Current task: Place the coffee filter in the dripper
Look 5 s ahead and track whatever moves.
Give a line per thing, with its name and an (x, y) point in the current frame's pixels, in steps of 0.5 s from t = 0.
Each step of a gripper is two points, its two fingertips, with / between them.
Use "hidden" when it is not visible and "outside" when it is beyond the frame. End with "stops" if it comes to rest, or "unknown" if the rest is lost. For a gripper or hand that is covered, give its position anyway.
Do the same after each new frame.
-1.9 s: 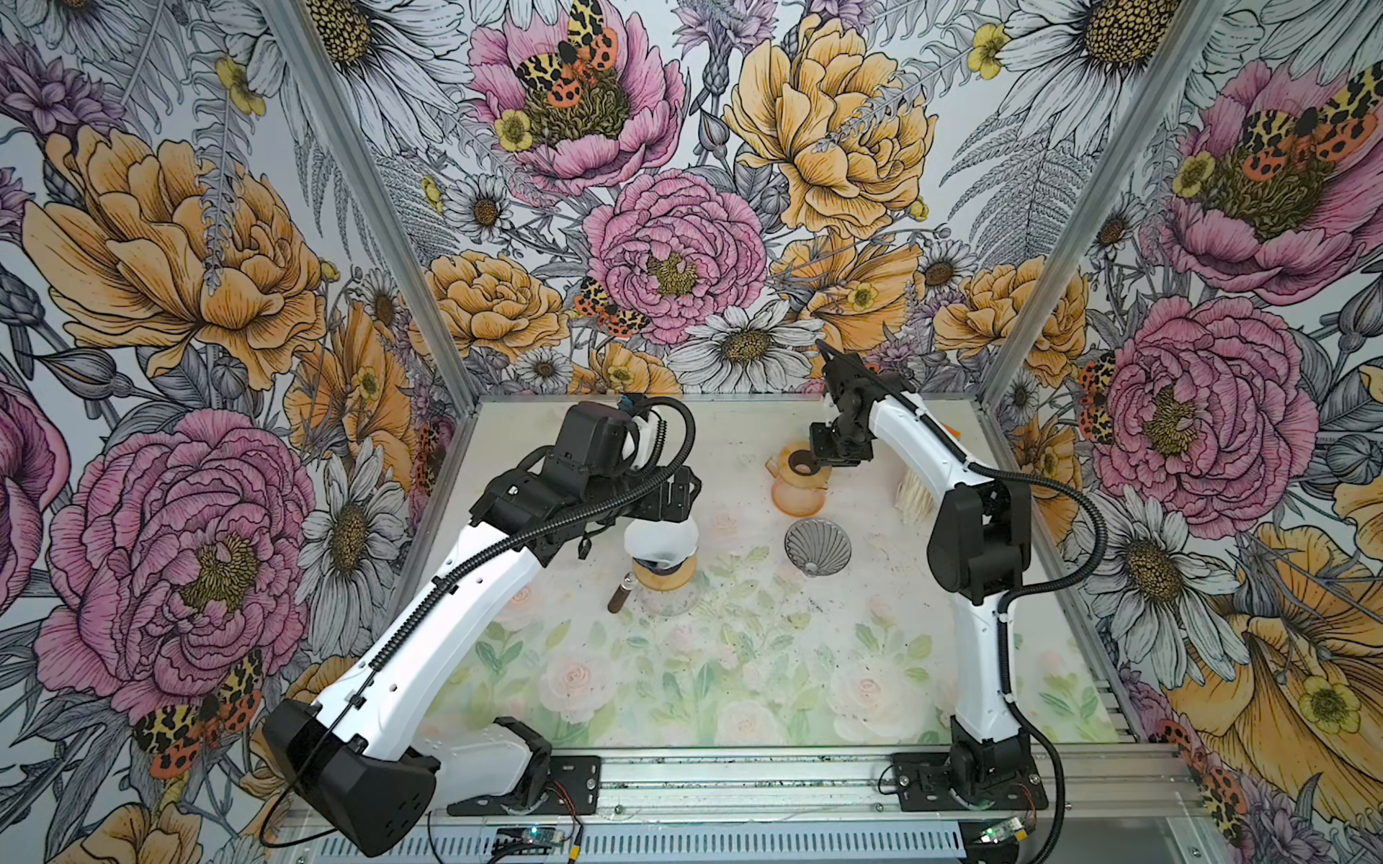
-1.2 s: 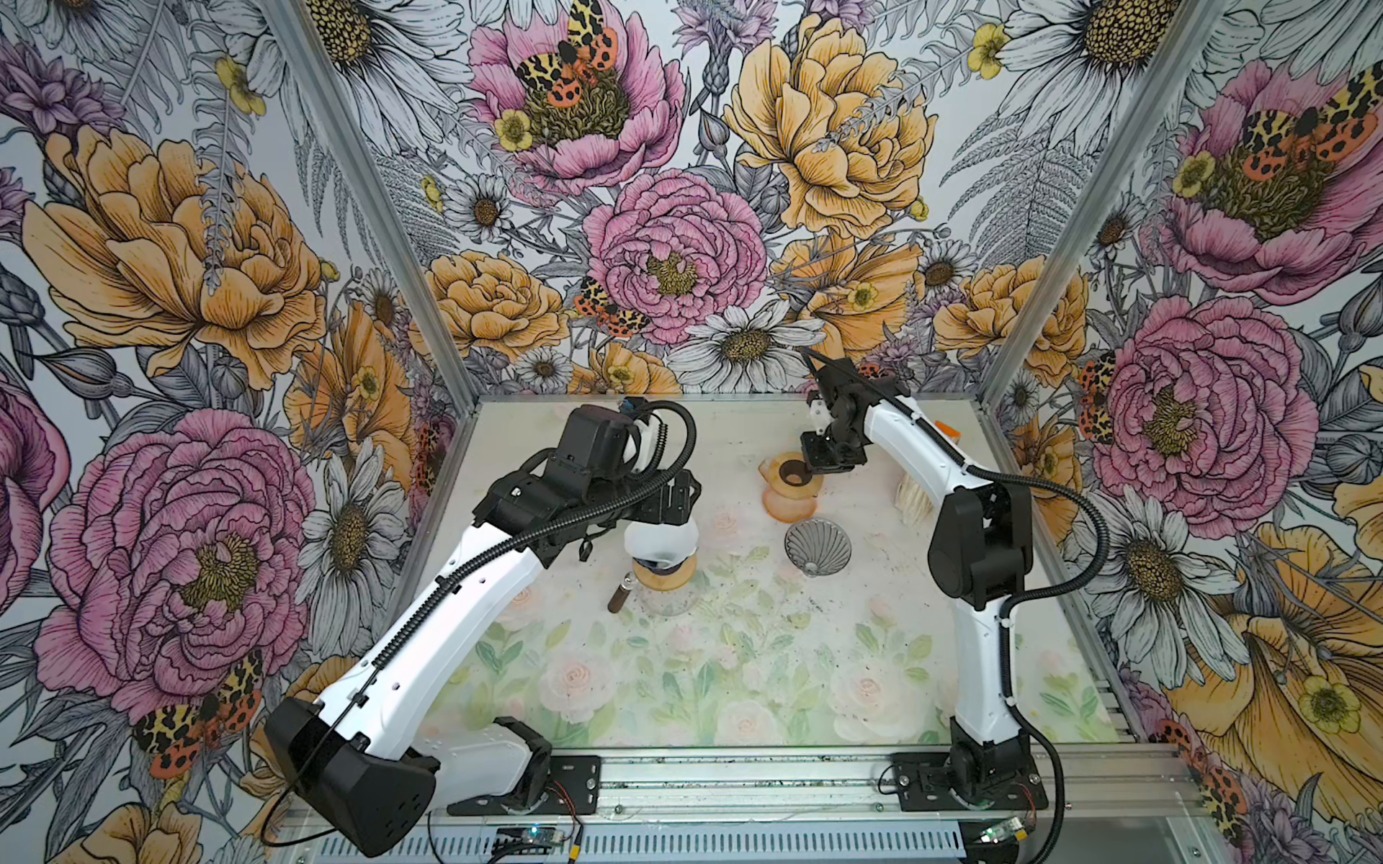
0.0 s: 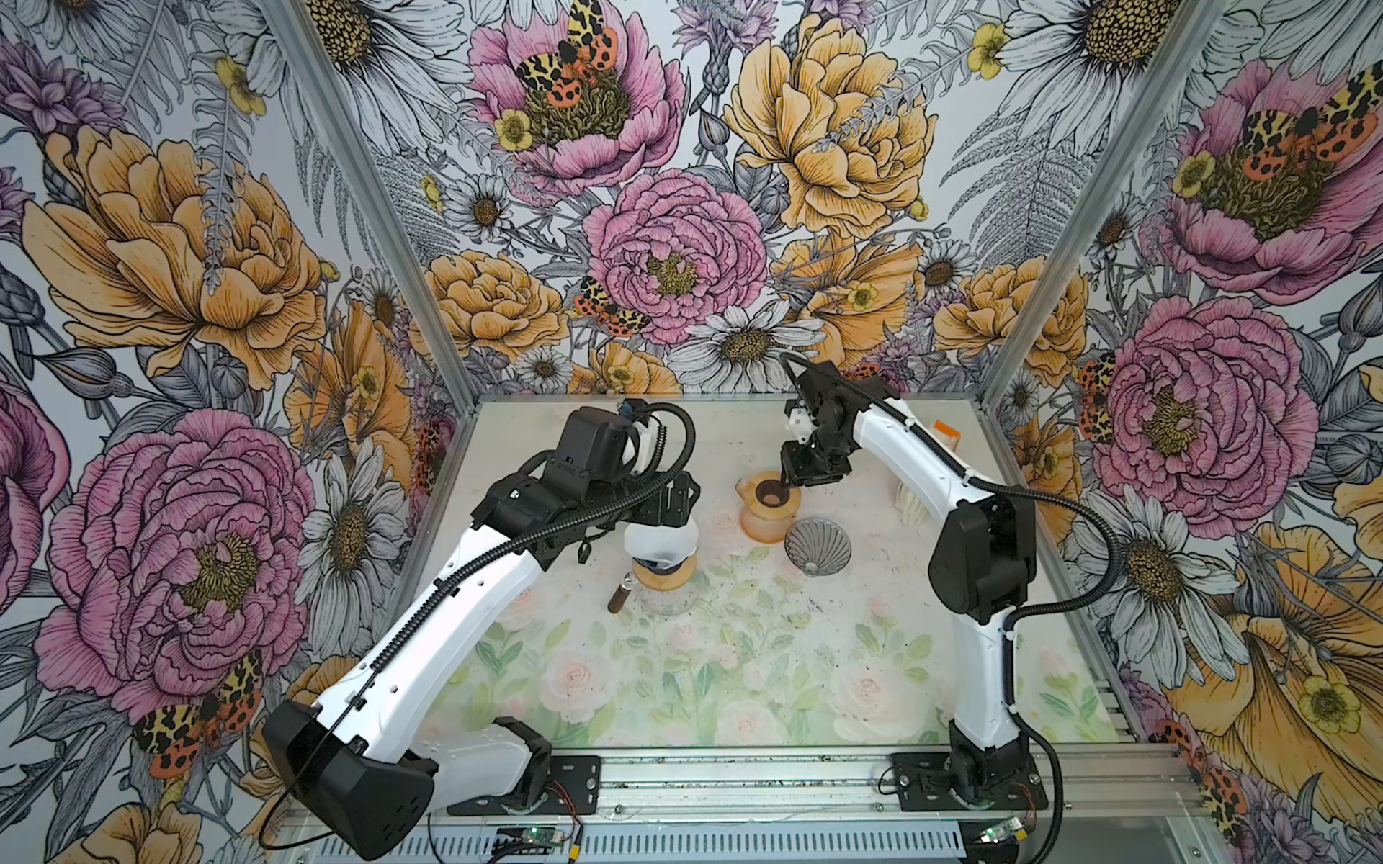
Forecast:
ribbed glass dripper: (817, 546) (817, 546) (817, 546) (817, 546) (817, 546) (816, 546) (814, 545) (813, 544) (826, 531) (818, 496) (786, 463)
robot's left gripper: (640, 484)/(698, 492) (633, 464)/(693, 474) (658, 488)/(716, 505) (667, 504)/(724, 521) (674, 505)/(730, 522) (675, 506)/(731, 523) (676, 507)/(732, 523) (676, 507)/(732, 524) (678, 495)/(735, 512) (676, 473)/(733, 489) (654, 461)/(711, 471)
robot's right gripper: (784, 486)/(805, 483) (813, 454)/(839, 452) (848, 510)/(875, 512) (839, 552)/(863, 557) (829, 555)/(850, 561) (826, 554)/(839, 558) (829, 550)/(835, 552) (834, 549)/(837, 550) (855, 544)/(858, 545) (841, 499)/(844, 500) (808, 468)/(810, 469)

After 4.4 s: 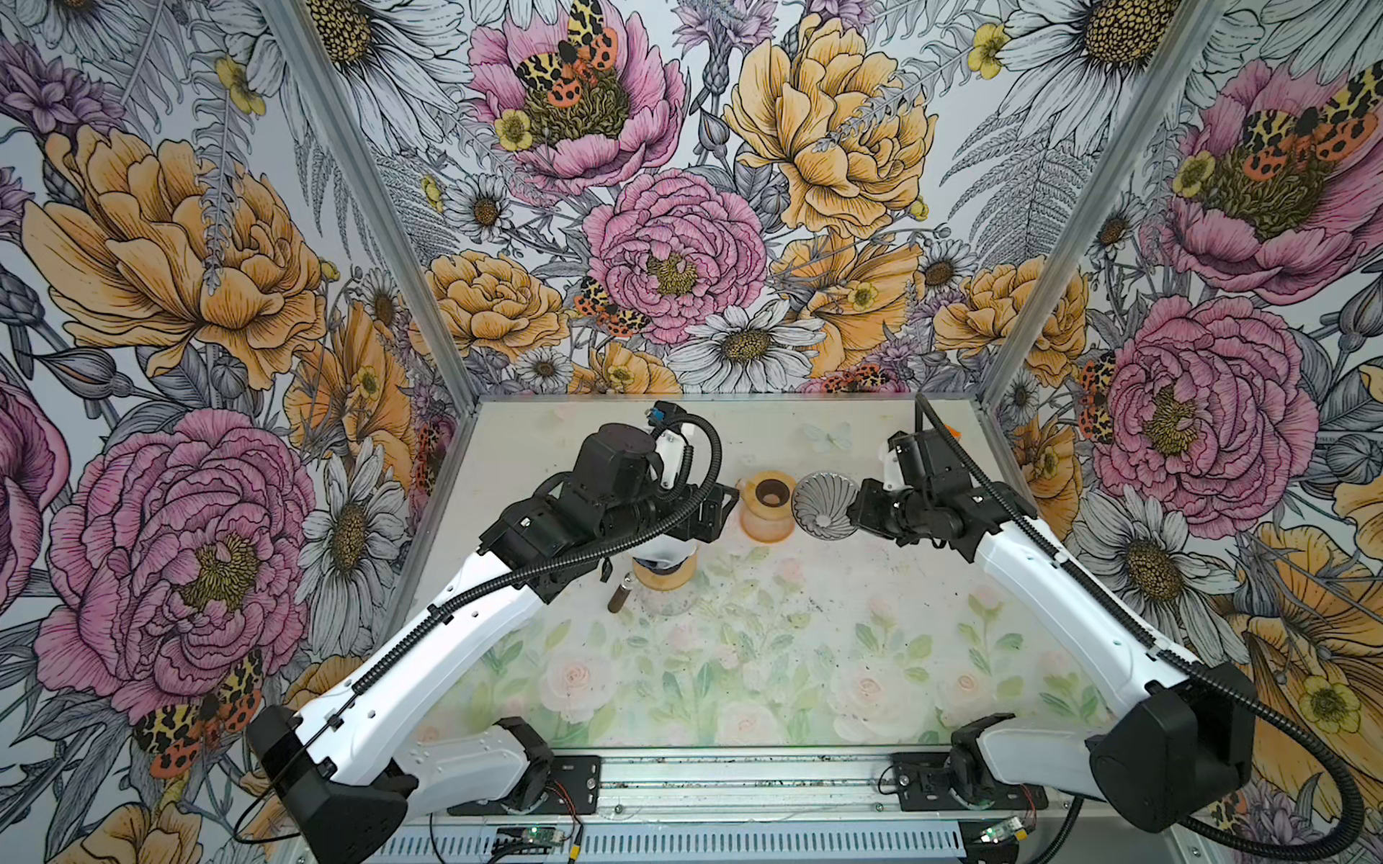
orange glass carafe: (767, 512) (767, 512) (767, 512) (767, 512) (783, 540) (793, 553) stops
wooden ring holder: (771, 492) (771, 492) (771, 492) (771, 492) (787, 522) (797, 537) stops
ribbed glass dripper: (826, 505) (789, 460) (776, 473) (772, 480) (789, 508) (800, 521) stops
robot's left gripper: (678, 478)/(736, 495) (656, 461)/(713, 472) (653, 463)/(709, 472) (654, 465)/(710, 473) (666, 467)/(721, 476) (687, 462)/(742, 474) (717, 469)/(771, 482) (738, 471)/(792, 484) (758, 495)/(797, 502) (761, 505)/(792, 509) (762, 511)/(786, 513)
robot's right gripper: (849, 512)/(851, 514) (812, 467)/(815, 468) (798, 476)/(801, 477) (793, 484)/(796, 484) (812, 508)/(814, 508) (825, 521)/(827, 521) (820, 522)/(826, 523) (825, 509)/(843, 511) (835, 506)/(851, 507) (831, 512)/(843, 513) (832, 517)/(838, 518)

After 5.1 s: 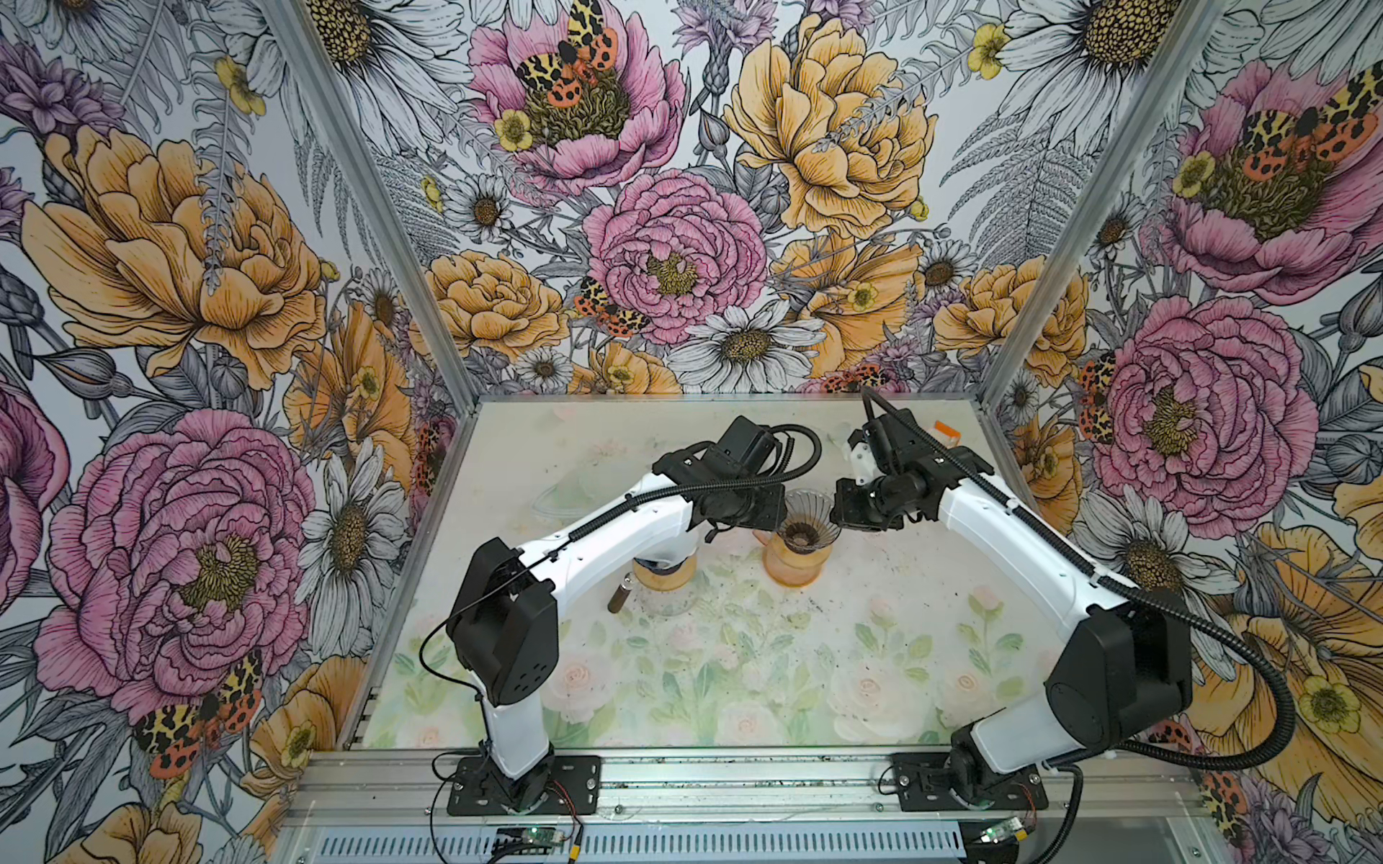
robot's left gripper: (763, 511)/(786, 514) (768, 515)/(783, 517) (771, 516)/(778, 516) (772, 514)/(778, 515) (771, 510)/(775, 510) (768, 507)/(771, 507) (768, 506)/(773, 506) (763, 512)/(774, 513) (757, 492)/(784, 493) (734, 455)/(786, 460) (681, 473)/(738, 486)
robot's right gripper: (832, 517)/(838, 518) (829, 514)/(832, 514) (830, 514)/(833, 514) (830, 515)/(832, 516) (826, 513)/(828, 513) (822, 513)/(824, 513) (820, 515)/(826, 516) (813, 508)/(829, 511) (825, 492)/(846, 495) (875, 466)/(899, 471) (920, 484)/(940, 491)

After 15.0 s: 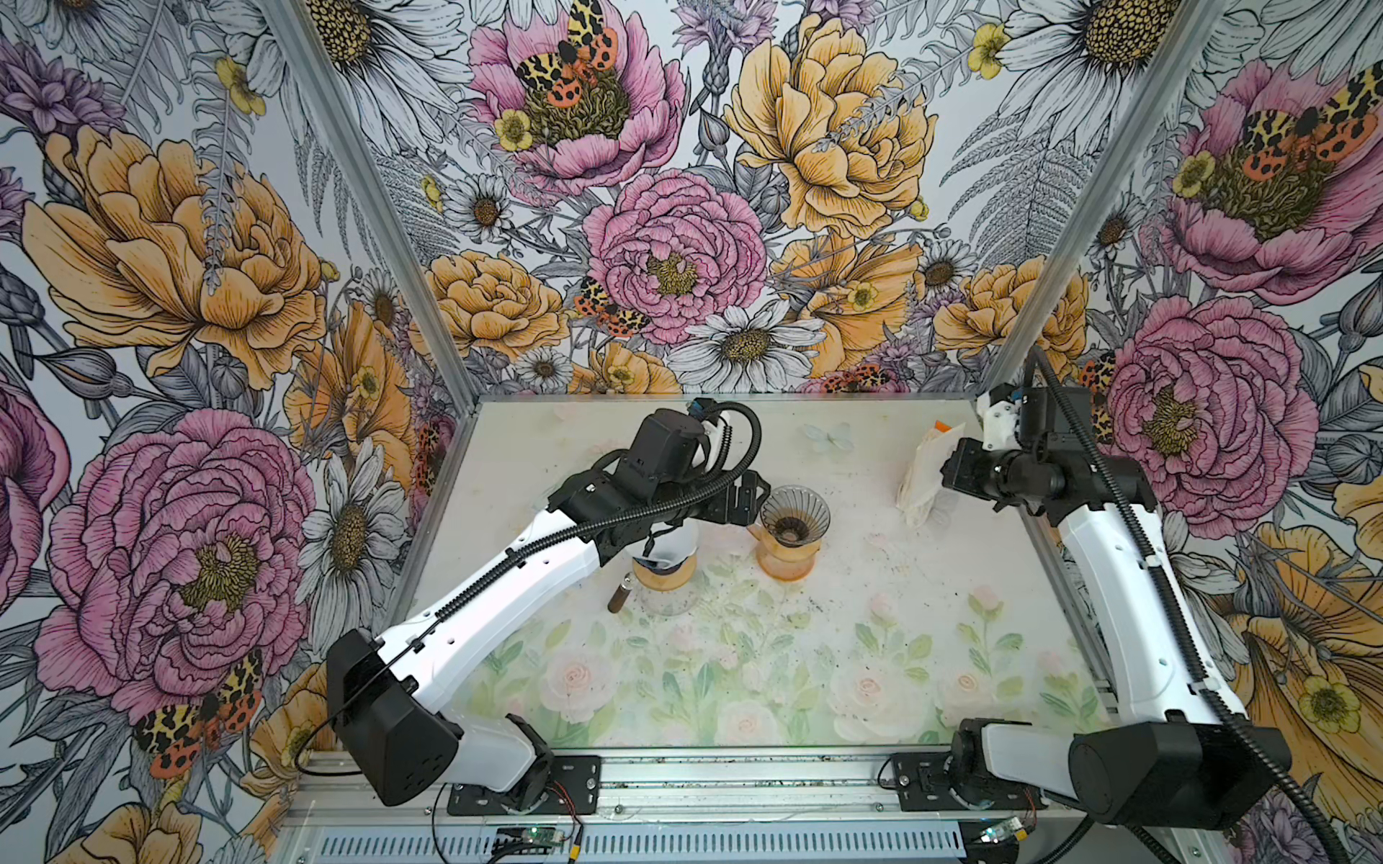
white paper coffee filter: (929, 473) (862, 488) (837, 509) (821, 514) (813, 513) (805, 512) stops
robot's left gripper: (712, 481)/(768, 490) (717, 476)/(772, 487) (723, 478)/(777, 489) (742, 479)/(793, 489) (754, 486)/(802, 496) (764, 489)/(808, 498) (761, 499)/(796, 503) (758, 495)/(788, 498) stops
robot's right gripper: (942, 468)/(943, 469) (875, 485)/(876, 485) (847, 509)/(848, 509) (825, 501)/(826, 502) (814, 495)/(815, 495) (809, 494)/(810, 494) (809, 493)/(809, 493) (814, 495)/(814, 495) (817, 498)/(826, 499) (814, 503)/(833, 503) (821, 512)/(841, 512)

